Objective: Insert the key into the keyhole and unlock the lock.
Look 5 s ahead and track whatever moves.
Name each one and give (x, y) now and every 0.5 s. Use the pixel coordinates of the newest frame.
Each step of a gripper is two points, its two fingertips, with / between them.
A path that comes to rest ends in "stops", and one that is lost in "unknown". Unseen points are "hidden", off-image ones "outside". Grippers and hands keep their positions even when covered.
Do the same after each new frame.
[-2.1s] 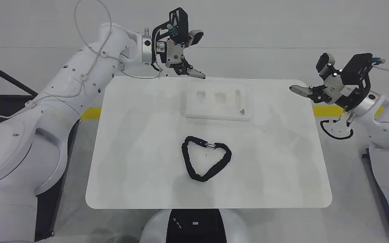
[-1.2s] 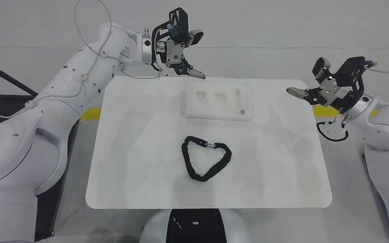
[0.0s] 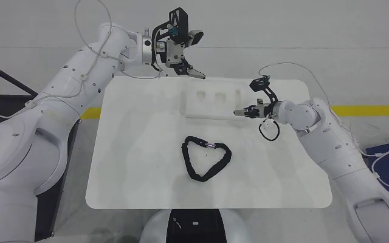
left gripper: (205, 77)/(203, 33) (205, 77)/(203, 33) (205, 77)/(203, 33) (205, 77)/(203, 33) (205, 77)/(203, 33) (205, 77)/(203, 33) (205, 77)/(203, 33) (205, 77)/(203, 33) (205, 77)/(203, 33) (205, 77)/(203, 33) (207, 106)/(208, 68)
right gripper: (234, 112)/(245, 112) (230, 114)/(242, 113) (230, 114)/(242, 113) (232, 113)/(244, 112) (238, 110)/(247, 111) (240, 110)/(244, 111) (242, 108)/(244, 109) (250, 106)/(252, 108) (258, 104)/(260, 106) (266, 102)/(267, 104) (266, 102)/(267, 104)

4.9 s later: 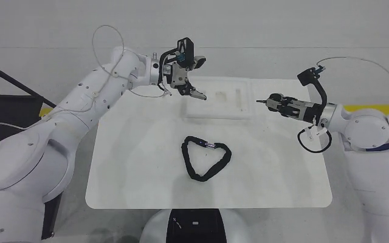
small metal key: (264, 102) (264, 102) (264, 102) (264, 102) (264, 102) (264, 102) (264, 102) (260, 111) (255, 120) (253, 126) (254, 128)
black chain lock: (206, 157) (206, 157) (206, 157) (206, 157) (206, 158) (206, 158) (206, 158) (212, 153) (219, 149) (224, 145) (228, 141)
left gripper: (206, 98)/(205, 59) (210, 138)/(216, 104) (207, 151)/(213, 119) (207, 152)/(214, 121) (207, 151)/(212, 128) (207, 149)/(211, 135) (207, 148)/(209, 142) (219, 142)/(220, 137) (231, 136)/(231, 131) (239, 131)/(238, 127) (242, 129)/(242, 125)
right gripper: (266, 102)/(267, 104) (266, 102)/(267, 104) (266, 102)/(267, 104) (266, 102)/(267, 104) (266, 102)/(267, 104) (266, 102)/(267, 104) (266, 102)/(267, 104) (261, 111)/(263, 113) (256, 120)/(258, 122) (254, 126)/(256, 128) (255, 127)/(256, 129)

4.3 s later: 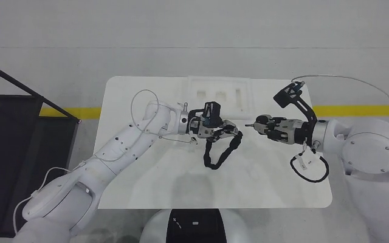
black chain lock: (222, 146) (227, 143) (231, 139) (235, 136) (234, 132) stops
left gripper: (238, 132)/(237, 128) (241, 130)/(240, 126) (244, 128)/(244, 124) (247, 126)/(247, 122) stops

